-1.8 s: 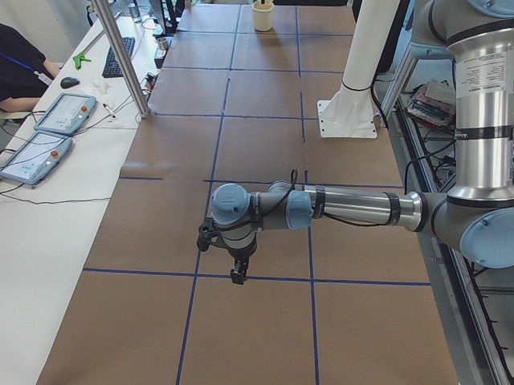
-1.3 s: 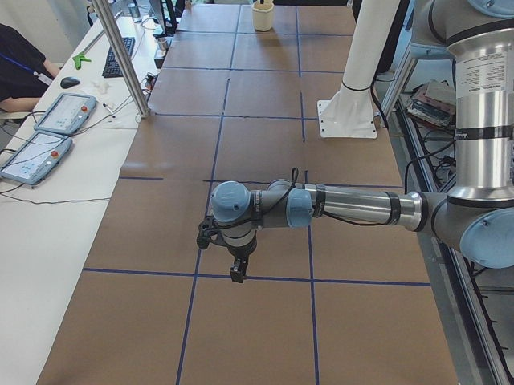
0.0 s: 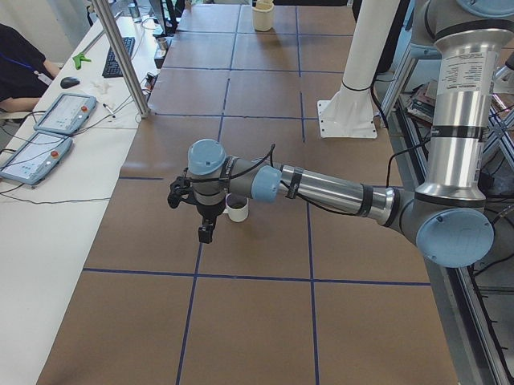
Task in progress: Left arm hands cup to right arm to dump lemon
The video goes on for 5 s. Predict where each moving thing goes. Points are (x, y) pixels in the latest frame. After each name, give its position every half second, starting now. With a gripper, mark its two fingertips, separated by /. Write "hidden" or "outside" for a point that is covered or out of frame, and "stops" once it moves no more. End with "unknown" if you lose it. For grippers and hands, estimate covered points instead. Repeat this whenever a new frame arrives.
white mug: (236, 209) (236, 209) (236, 209) (236, 209) (236, 209) (236, 209) (235, 204) (226, 170) (219, 142) (213, 115) (212, 98)
robot's left gripper: (209, 240)/(217, 215) (220, 226)/(224, 203) (232, 221)/(233, 200) (237, 225)/(238, 204) (236, 218)/(236, 208) (234, 216)/(234, 207) (236, 204)/(236, 203) (224, 171)/(224, 170) (215, 133)/(215, 132) (210, 117)/(210, 116) (206, 104)/(206, 104)
robot's right gripper: (256, 9)/(254, 2) (256, 11)/(254, 4) (256, 11)/(254, 4) (256, 11)/(254, 4) (256, 11)/(254, 4) (256, 11)/(254, 4) (256, 11)/(254, 4) (254, 13)/(252, 6) (240, 26)/(235, 19) (228, 55)/(223, 46) (230, 79)/(225, 68)

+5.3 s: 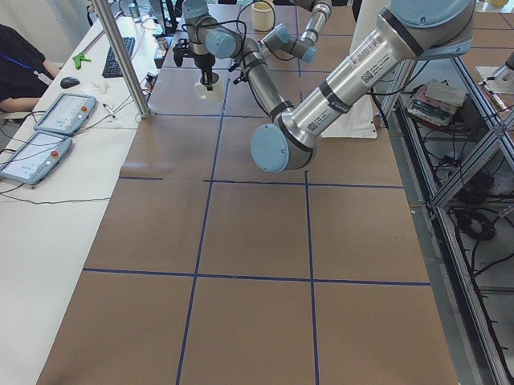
white mug: (211, 87) (213, 81) (215, 75) (219, 76) (222, 76) (224, 77) stops
robot's left gripper: (209, 93)/(209, 93) (211, 78)/(211, 77) (217, 77)/(217, 76) (218, 78)/(218, 77) (221, 79)/(221, 78) (223, 79)/(223, 79) (225, 80)/(225, 79) stops
robot's right gripper: (233, 83)/(229, 72) (241, 87)/(238, 76) (246, 91)/(243, 78) (247, 93)/(244, 79) (246, 91)/(244, 78) (242, 88)/(240, 75) (239, 88)/(237, 75) (237, 89)/(235, 76) (236, 92)/(234, 79) (234, 91)/(232, 78) (232, 90)/(231, 77)

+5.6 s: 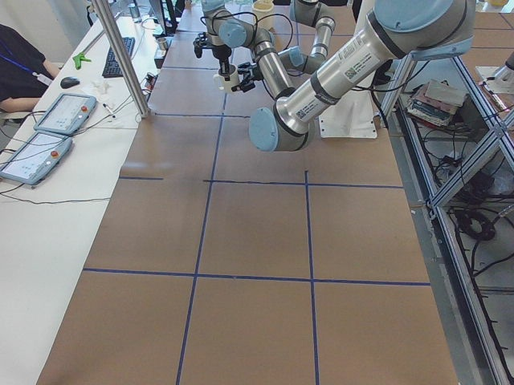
white mug: (228, 79) (229, 79) (229, 79) (230, 79) (230, 79) hidden hidden hidden (239, 33) (243, 21) (249, 5)
robot's left gripper: (228, 81)/(228, 81) (229, 81)/(229, 80) (229, 82)/(229, 81) (229, 85)/(229, 78) (229, 85)/(230, 71) (221, 96)/(223, 81) (210, 122)/(214, 107) (206, 132)/(211, 116) stops
robot's right gripper: (232, 90)/(230, 77) (231, 90)/(230, 77) (231, 90)/(230, 79) (232, 92)/(230, 80) (232, 92)/(230, 80) (232, 91)/(230, 80) (229, 84)/(227, 75) (231, 62)/(230, 55) (240, 41)/(239, 36) (243, 27)/(243, 27) (249, 11)/(250, 15)

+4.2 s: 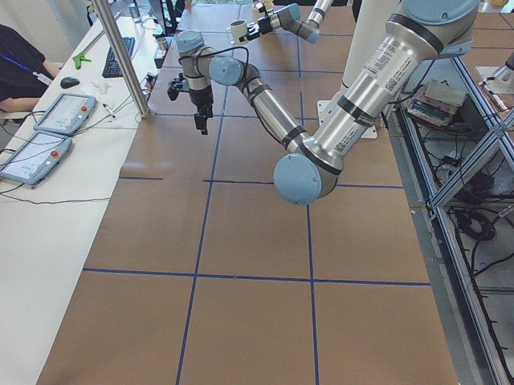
white mug: (239, 33) (245, 14) (252, 4) (256, 0) hidden hidden hidden hidden hidden hidden hidden
robot's right gripper: (241, 35)/(241, 32) (245, 20)/(246, 22) (251, 7)/(253, 12) outside/(256, 5) outside/(258, 5) outside/(262, 4) outside/(263, 3) outside/(264, 2) stops

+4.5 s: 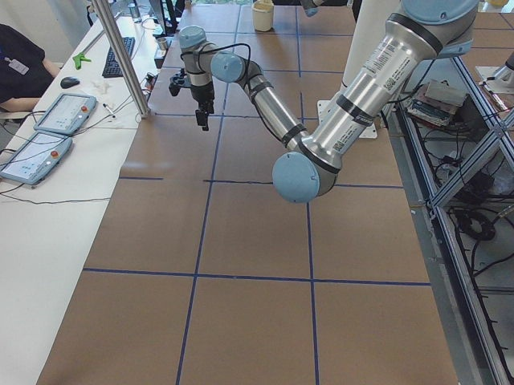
white mug: hidden hidden hidden hidden hidden hidden (250, 1) (236, 5) (224, 29) (217, 52) (219, 71)
robot's left gripper: (206, 131)/(211, 115) (206, 131)/(211, 115) (206, 131)/(211, 115) (206, 130)/(211, 115) (206, 129)/(212, 113) (207, 128)/(212, 113) (207, 128)/(213, 112) (208, 128)/(213, 112) (208, 127)/(213, 111) (208, 126)/(213, 111) (210, 115)/(213, 99)
robot's right gripper: outside outside outside outside/(265, 2) outside/(264, 4) (262, 5)/(260, 3) (254, 6)/(252, 3) (241, 11)/(240, 7) (221, 36)/(220, 30) (213, 64)/(213, 53) (218, 87)/(217, 75)

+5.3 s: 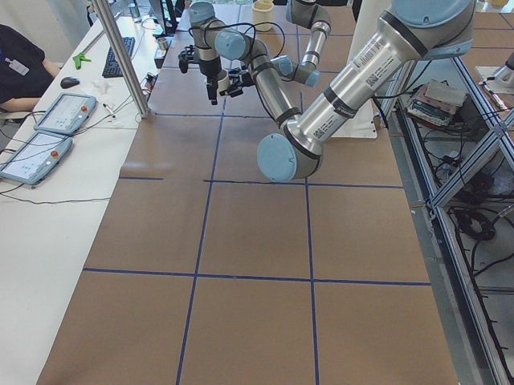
robot's left gripper: (215, 103)/(216, 88) (223, 88)/(221, 74) (221, 89)/(219, 75) (222, 90)/(219, 76) (223, 92)/(221, 79) (227, 94)/(225, 81) (228, 94)/(226, 83) (227, 91)/(227, 90) stops
robot's right gripper: (221, 95)/(220, 83) (222, 97)/(222, 85) (227, 99)/(226, 87) (228, 99)/(228, 88) (228, 99)/(228, 88) (228, 98)/(227, 87) (228, 98)/(228, 87) (228, 99)/(228, 87) (229, 99)/(228, 87) (233, 101)/(232, 88) (241, 106)/(239, 92)

